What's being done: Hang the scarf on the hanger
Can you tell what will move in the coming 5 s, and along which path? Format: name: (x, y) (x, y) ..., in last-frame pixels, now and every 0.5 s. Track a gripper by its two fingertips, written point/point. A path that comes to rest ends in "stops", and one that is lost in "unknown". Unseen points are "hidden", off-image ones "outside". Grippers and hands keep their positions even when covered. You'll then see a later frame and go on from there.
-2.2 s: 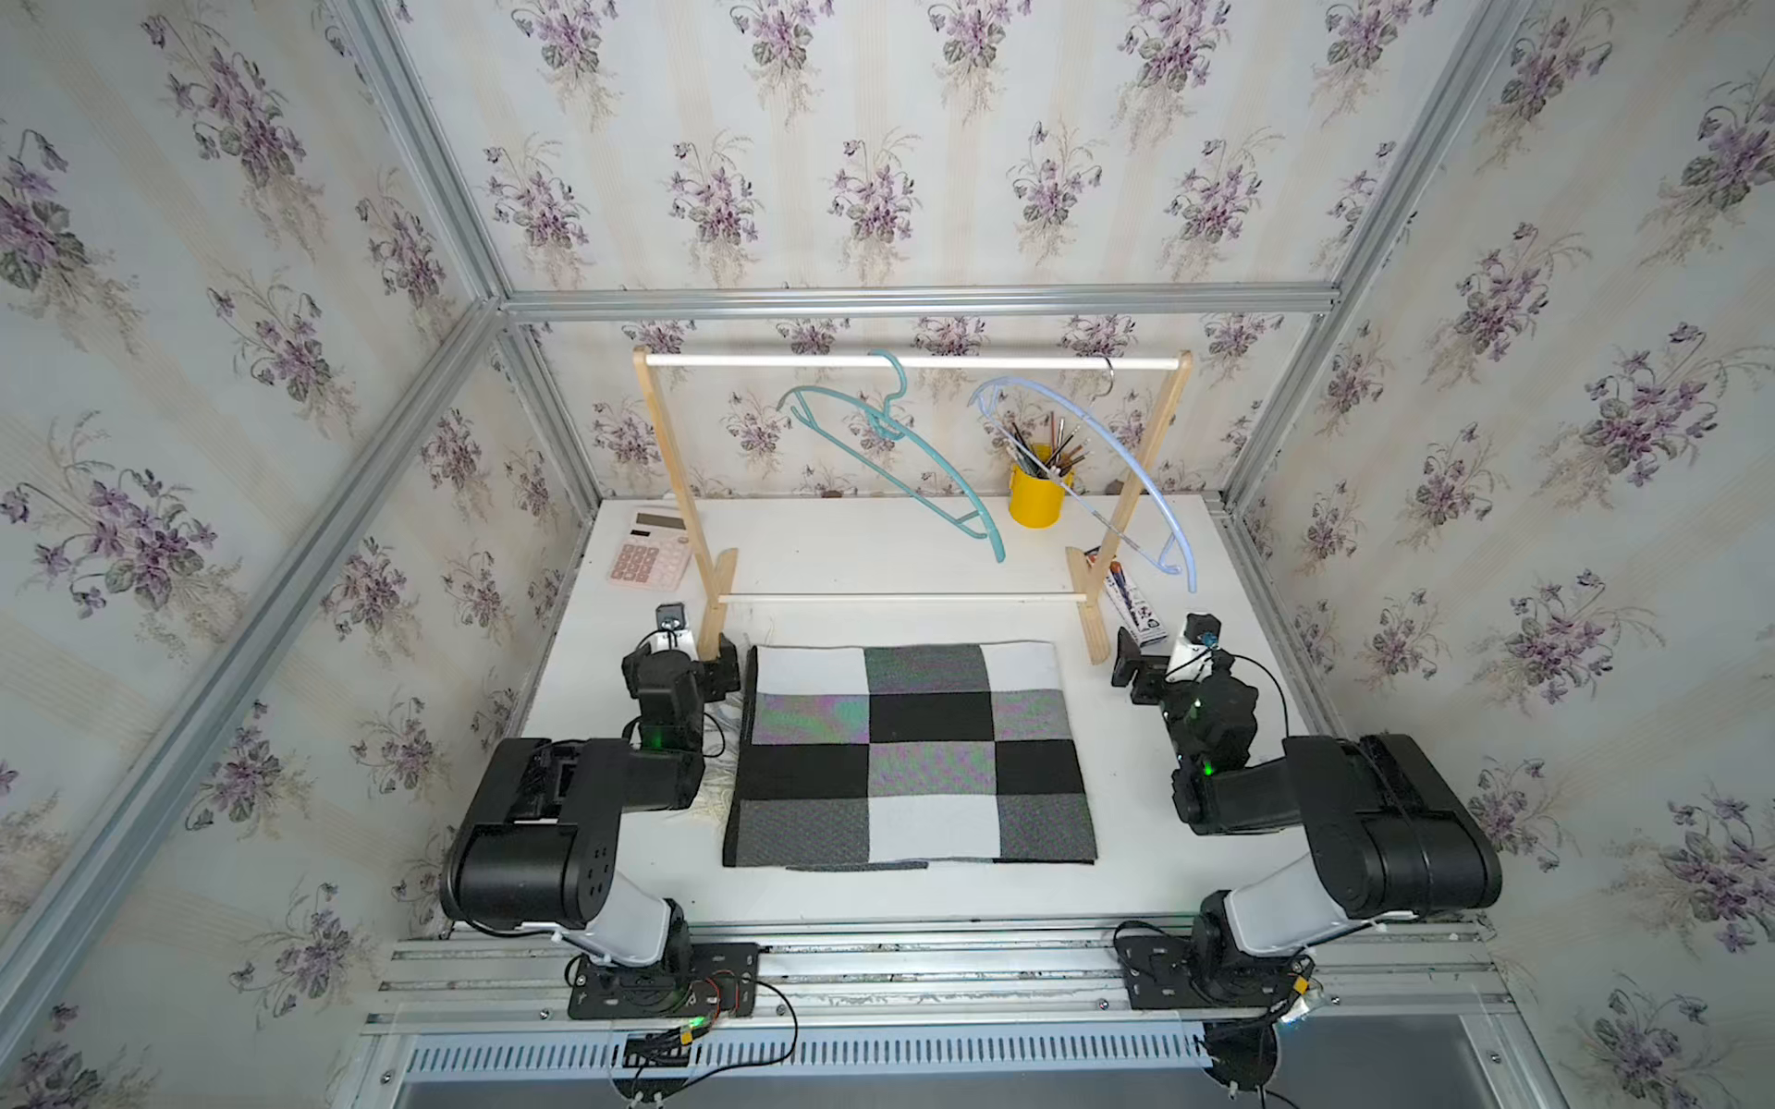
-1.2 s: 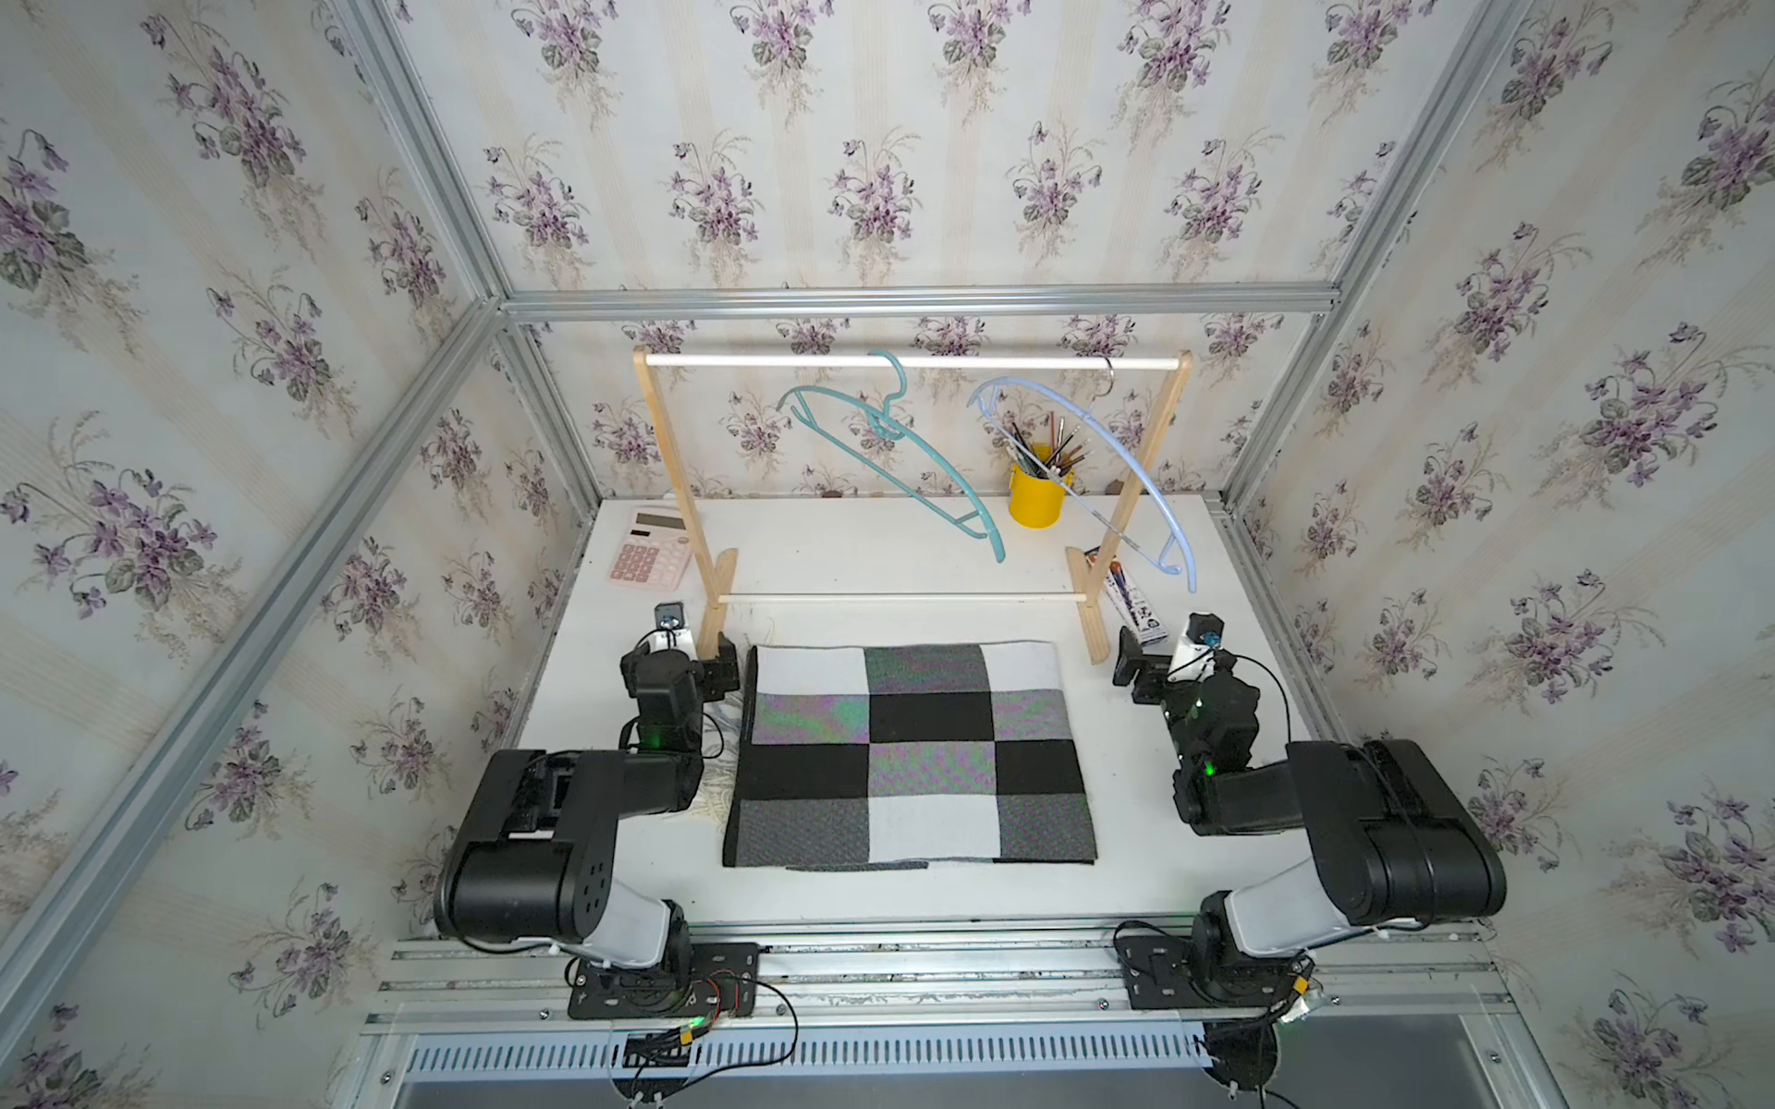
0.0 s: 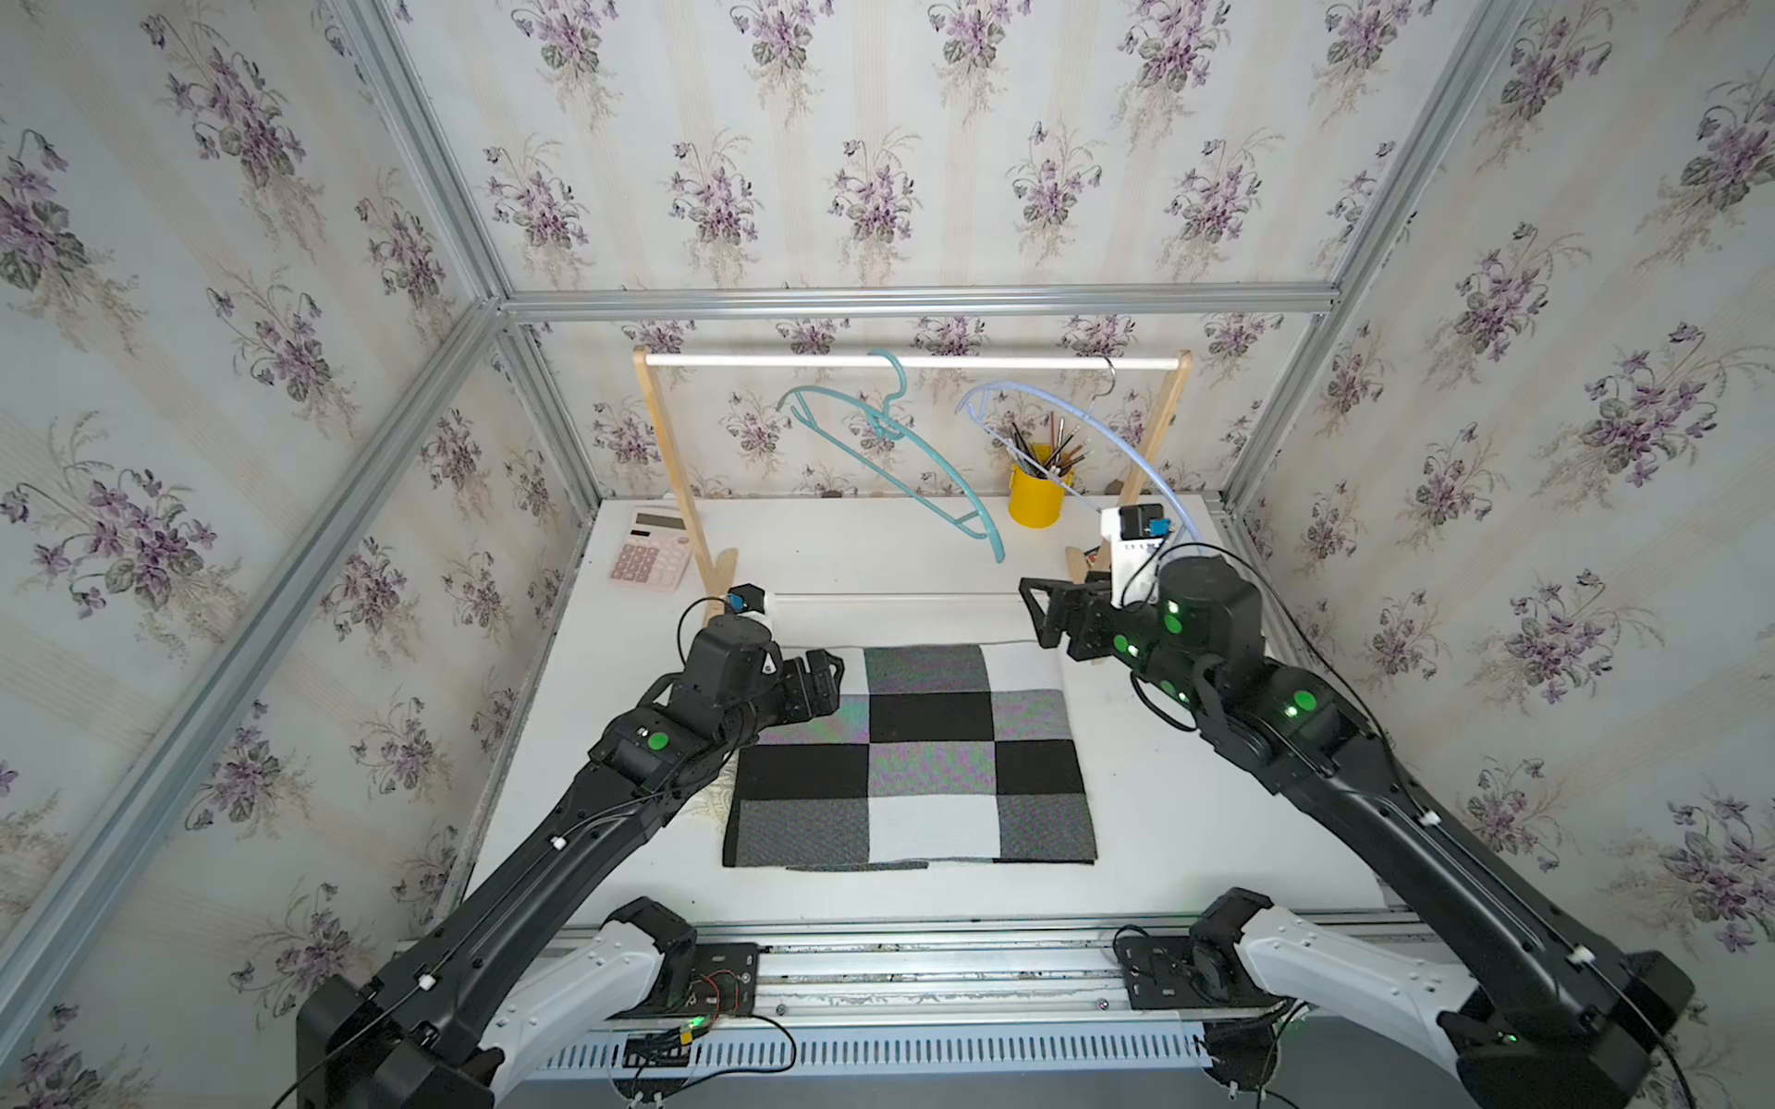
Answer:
light blue hanger: (1087, 460) (1087, 457) (1084, 457) (1081, 458) (1077, 463) (1082, 474) (1087, 474) (1087, 469) (1087, 463) (1067, 507) (1017, 623)
robot's left gripper: (779, 675)/(840, 665) (786, 676)/(846, 671) (807, 674)/(863, 673) (848, 681)/(902, 686) (860, 680)/(914, 688) (864, 683)/(917, 691) (863, 682)/(917, 690) (862, 684)/(915, 692) (856, 681)/(911, 689) (844, 675)/(899, 680) (841, 684)/(895, 686)
robot's right gripper: (1024, 583)/(1086, 576) (941, 504)/(995, 484) (1077, 470)/(1146, 460) (1123, 472)/(1196, 473) (1099, 482)/(1156, 483) (1084, 493)/(1128, 491) (1092, 495)/(1123, 494) (1108, 494)/(1115, 494) (1104, 480)/(1113, 479) (1122, 561)/(1131, 561) (1061, 738)/(1070, 736)

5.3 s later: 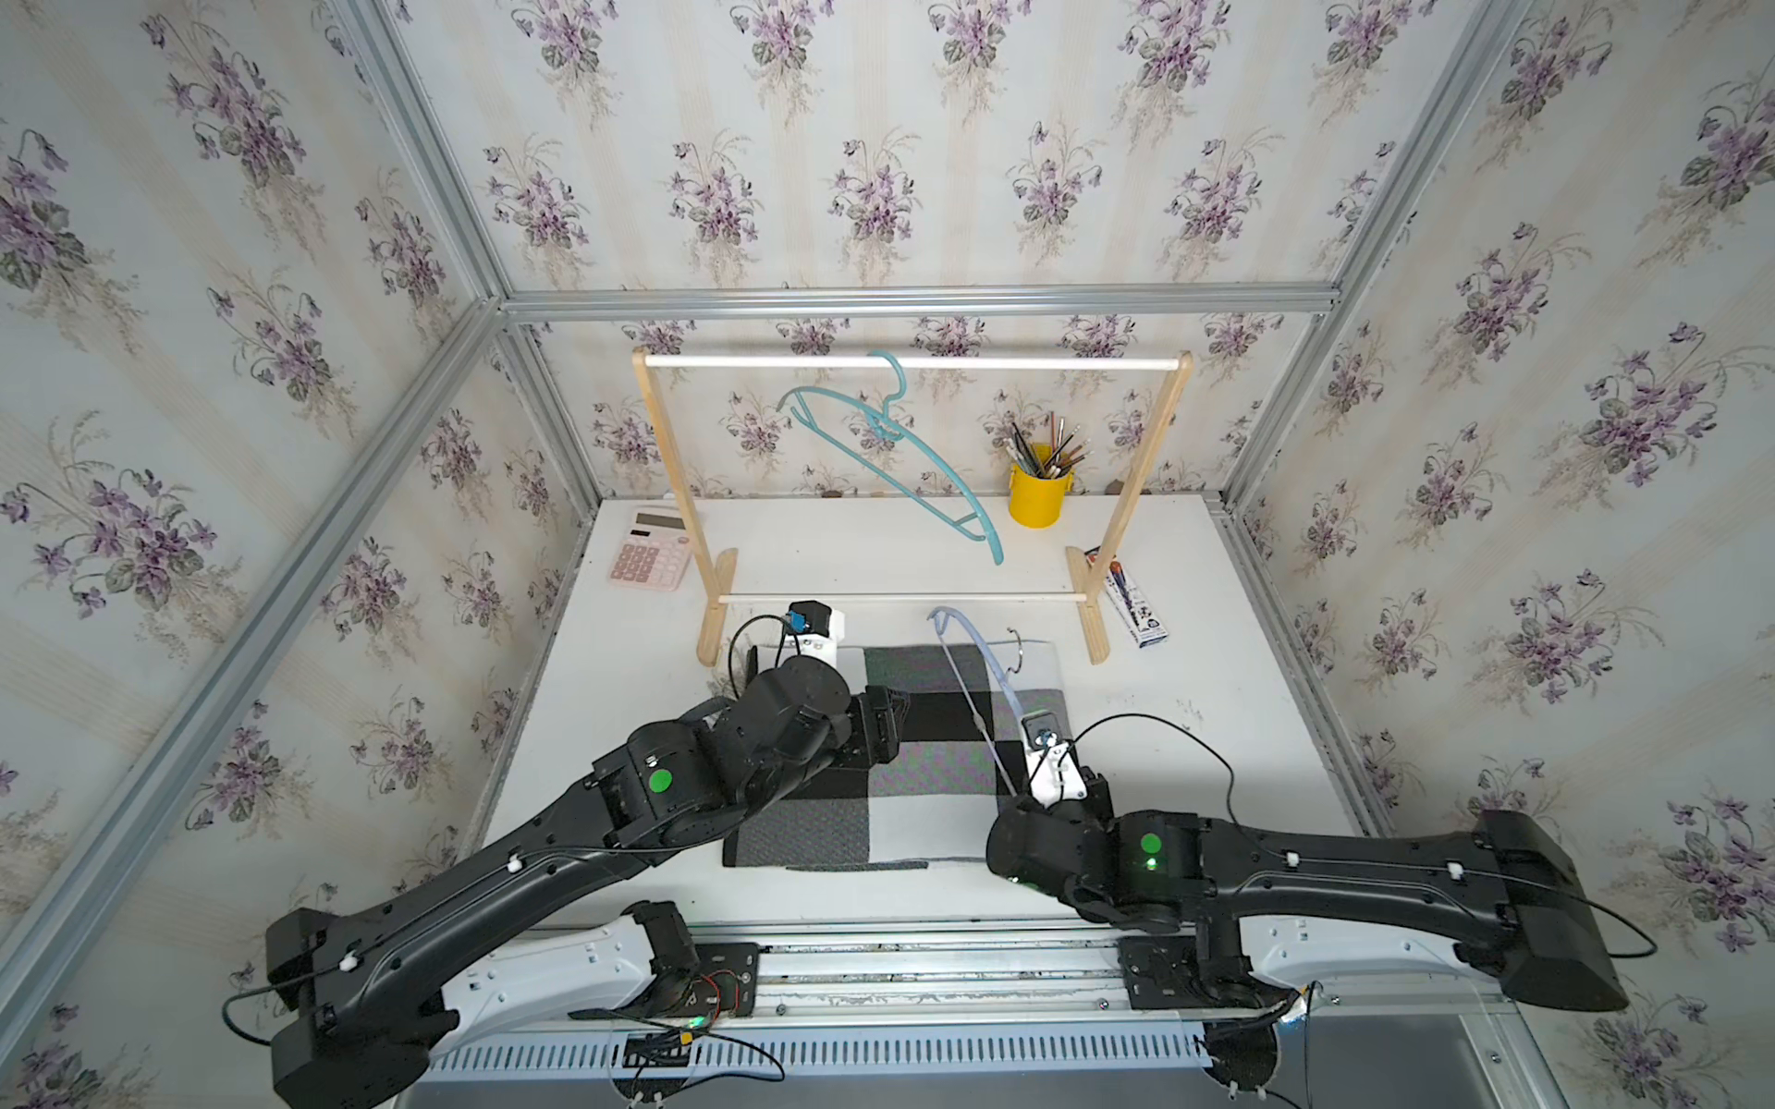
light blue hanger: (987, 693) (963, 710) (946, 721) (943, 721) (915, 732) (896, 751) (907, 762) stops
black, grey and white checkered scarf: (910, 757) (910, 757) (910, 757) (910, 757) (910, 757) (910, 757) (910, 757) (910, 757) (910, 754) (871, 760) (851, 760)
robot's left gripper: (848, 698)/(907, 697) (896, 681)/(958, 678) (919, 659)/(957, 658) (940, 654)/(942, 654) (903, 650)/(906, 650) (865, 670)/(868, 670) (875, 675)/(877, 675) (872, 679)/(874, 679) (860, 681)/(862, 681) stops
robot's right gripper: (1029, 765)/(1038, 763) (986, 764)/(994, 761) (982, 762)/(990, 759) (978, 763)/(986, 760) (942, 800)/(1010, 763) (1054, 731)/(1096, 751) (1058, 737)/(1080, 747) (1061, 735)/(1062, 735) (1021, 724)/(1023, 725) (917, 752)/(919, 752) (877, 725)/(878, 726)

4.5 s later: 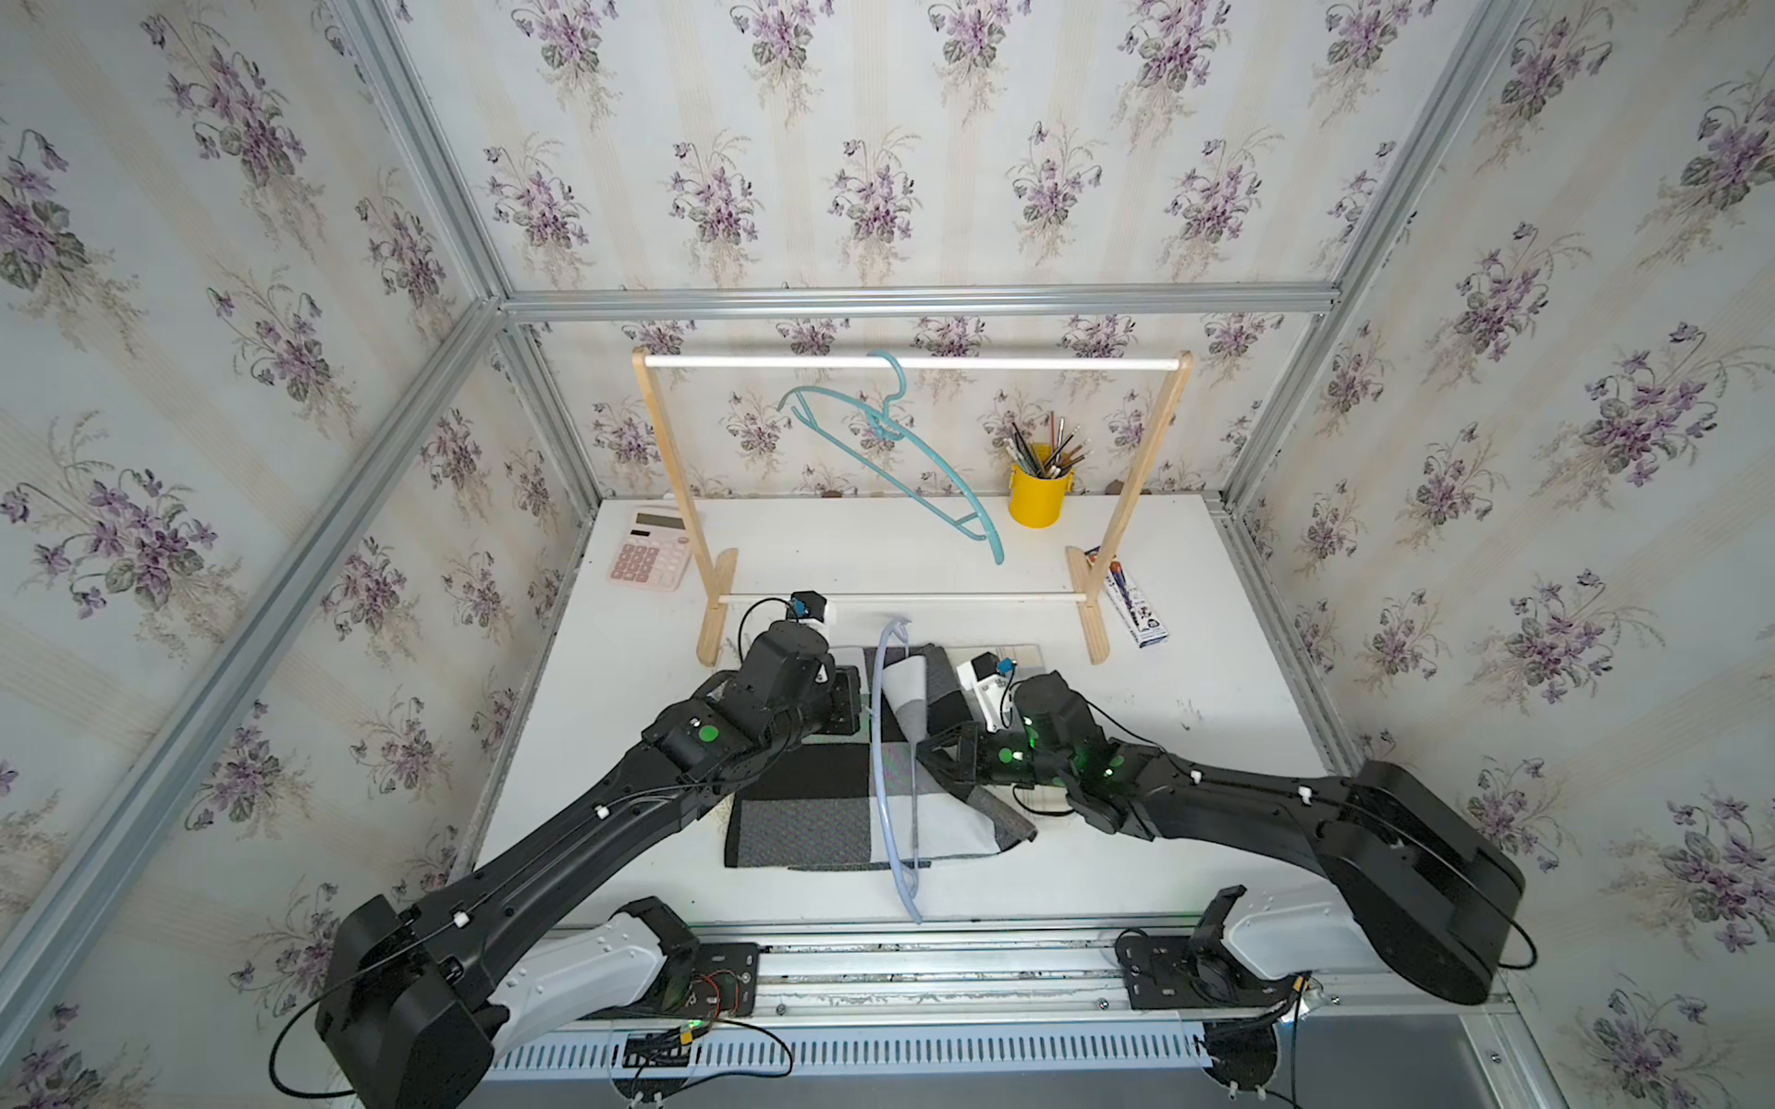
light blue hanger: (893, 762) (896, 768) (896, 776) (904, 785) (899, 782) (920, 770) (955, 750) (962, 746) stops
robot's left gripper: (856, 682)/(858, 682) (861, 689)/(863, 689) (867, 695)/(869, 695) (872, 687)/(875, 687) (859, 685)/(861, 685) (920, 670)/(923, 670) (956, 652)/(959, 652) (951, 655)/(953, 655) (951, 649)/(954, 649) (867, 678)/(948, 674) (827, 739)/(876, 726)
robot's right gripper: (917, 752)/(919, 752) (877, 725)/(878, 726) (856, 718)/(857, 720) (876, 725)/(901, 739) (902, 727)/(929, 739) (989, 750)/(1024, 753) (968, 793)/(1008, 779) (950, 745)/(986, 736) (954, 734)/(961, 732) stops

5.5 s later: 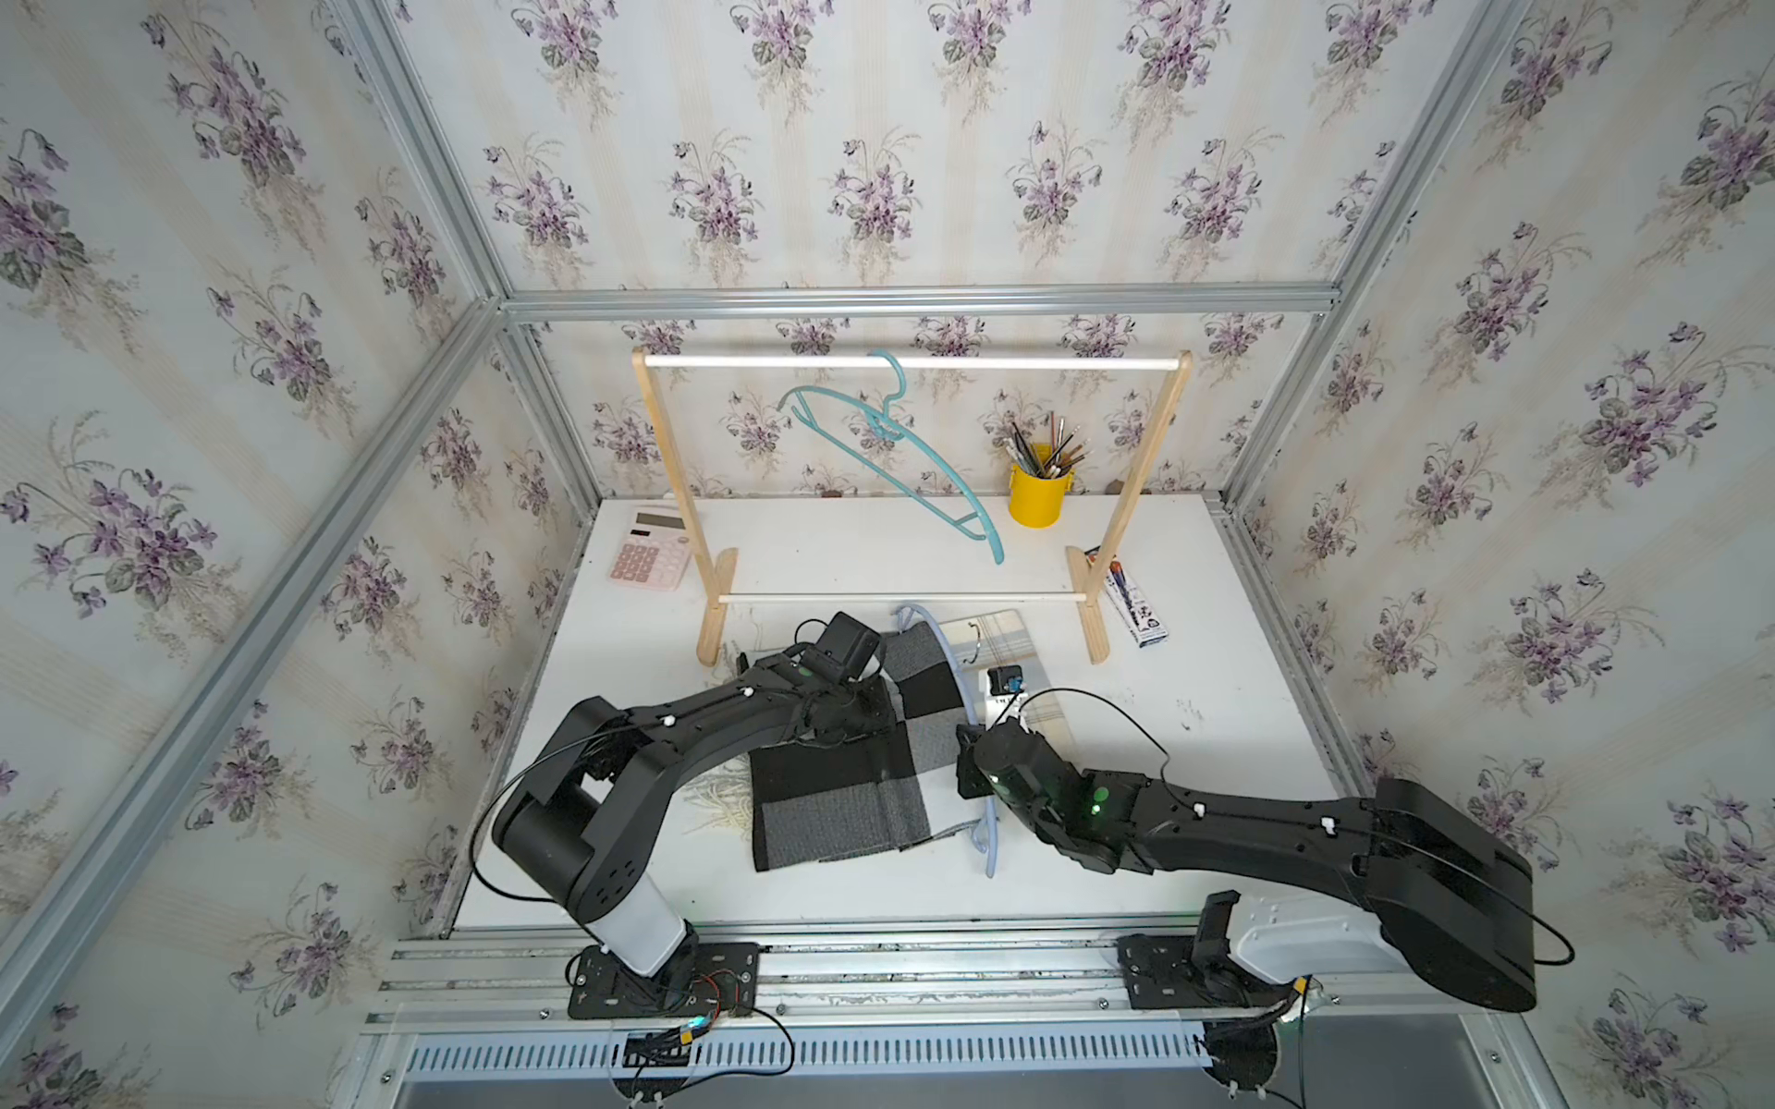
light blue hanger: (962, 729) (976, 721) (976, 663) (1009, 615) (1035, 591) (1061, 579) (1072, 565) (1087, 552) (1170, 613) (1170, 615) (1128, 547)
black, grey and white checkered scarf: (862, 746) (865, 743) (871, 721) (906, 673) (932, 664) (960, 655) (989, 623) (1032, 604) (1082, 682) (1131, 674) (1074, 604)
robot's left gripper: (866, 728)/(895, 719) (869, 708)/(872, 708) (831, 708)/(834, 706) (837, 678)/(840, 677) (847, 692)/(849, 691) (875, 705)/(877, 704) (922, 706)/(929, 701) (892, 710)/(920, 694) (851, 712)/(887, 700) stops
robot's right gripper: (959, 730)/(966, 729) (974, 720)/(982, 719) (992, 660)/(1001, 658) (1050, 592)/(1060, 589) (1077, 571)/(1088, 566) (1102, 568)/(1113, 564) (1106, 565)/(1117, 561) (1119, 552)/(1131, 549) (1200, 599)/(1212, 596) (1191, 598)/(1203, 596) (1135, 482)/(1145, 481)

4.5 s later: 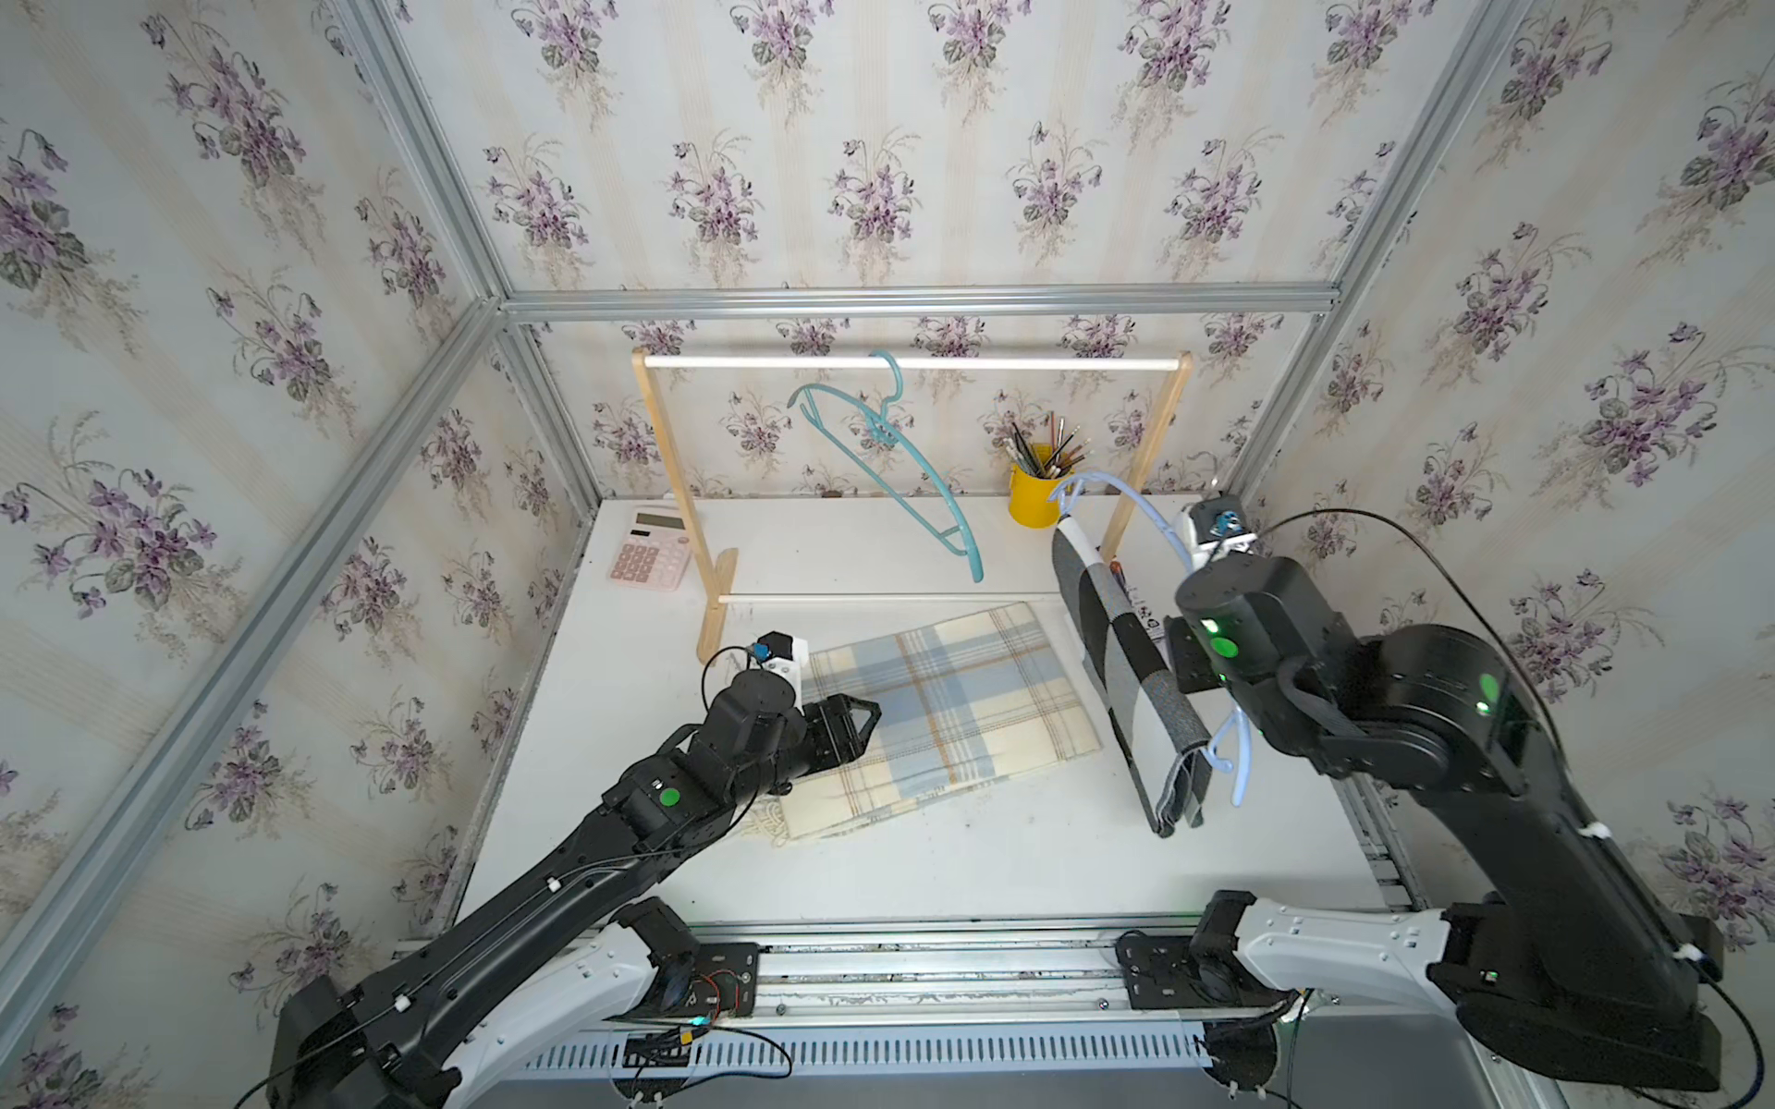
light blue hanger: (1170, 615) (1128, 547) (1085, 479) (1055, 459) (1063, 464) (1074, 467) (1062, 471) (1069, 468) stops
black, grey and white checkered scarf: (1132, 674) (1074, 604) (1016, 535) (1000, 525) (1030, 527) (1042, 527) (1024, 527) (1035, 527) stops
robot's left gripper: (842, 722)/(879, 711) (842, 717)/(879, 709) (844, 717)/(882, 711) (841, 721)/(879, 716) (840, 728)/(877, 722) (836, 720)/(873, 714) (803, 661)/(846, 654) (780, 676)/(824, 668) (779, 702)/(822, 697) stops
robot's right gripper: (1192, 598)/(1203, 596) (1135, 482)/(1145, 481) (1097, 432)/(1106, 431) (1070, 456)/(1078, 455) (1057, 465)/(1081, 462) (1068, 450)/(1124, 448) (1008, 598)/(1058, 579) (939, 535)/(993, 518) (908, 488)/(945, 473) (912, 491)/(922, 487) (912, 489)/(930, 482)

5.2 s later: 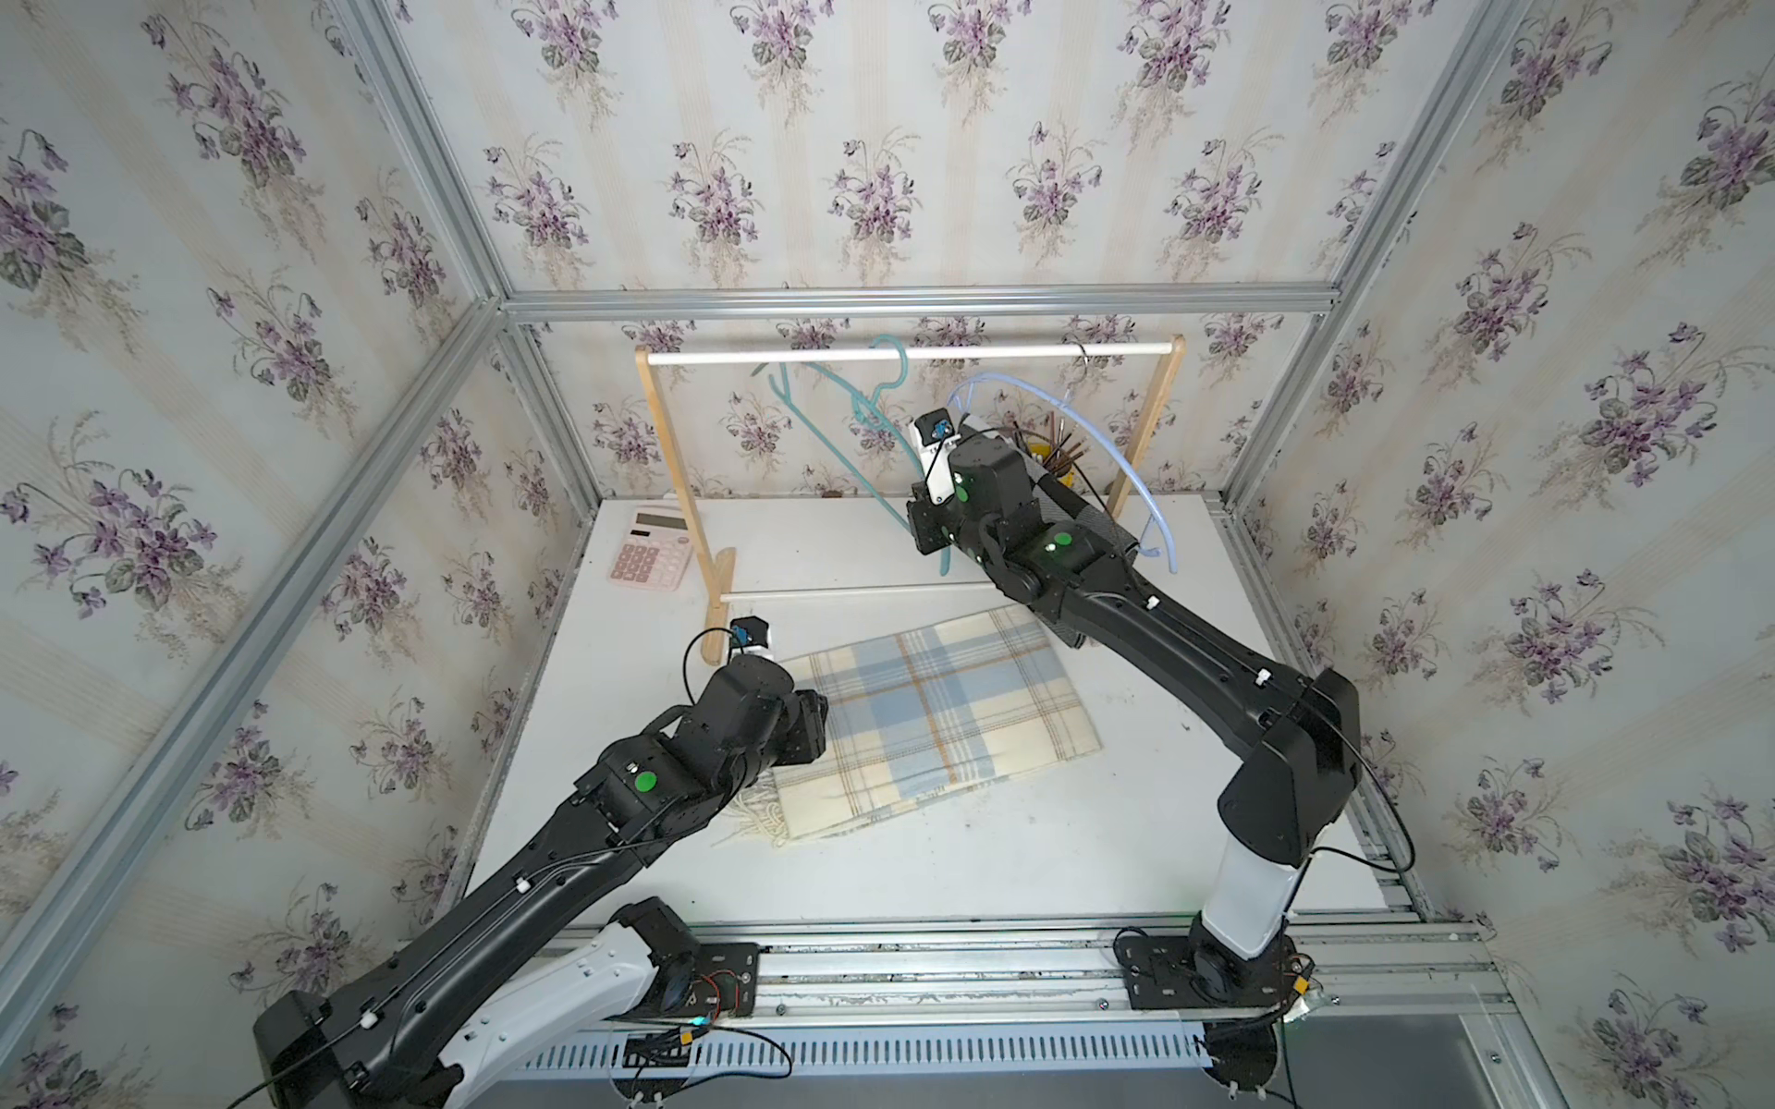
teal hanger: (865, 449) (858, 440) (880, 460) (907, 542) (906, 582) (893, 588) (881, 588) (876, 591) (868, 597) (866, 625) (876, 652)
robot's left gripper: (783, 708)/(826, 704) (781, 707)/(824, 703) (761, 698)/(805, 692) (751, 669)/(794, 654) (800, 624)/(843, 599) (833, 585)/(877, 562) (853, 560)/(888, 543) (844, 566)/(862, 557) (846, 571)/(851, 569) (816, 579)/(821, 577) (866, 641)/(870, 641)
robot's right gripper: (914, 488)/(923, 485) (916, 482)/(923, 479) (947, 501)/(955, 498) (978, 599)/(985, 596) (978, 639)/(985, 636) (962, 640)/(968, 638) (944, 642)/(950, 639) (940, 643)/(945, 640) (903, 656)/(944, 628) (887, 751)/(941, 690) (1013, 715)/(1064, 715)

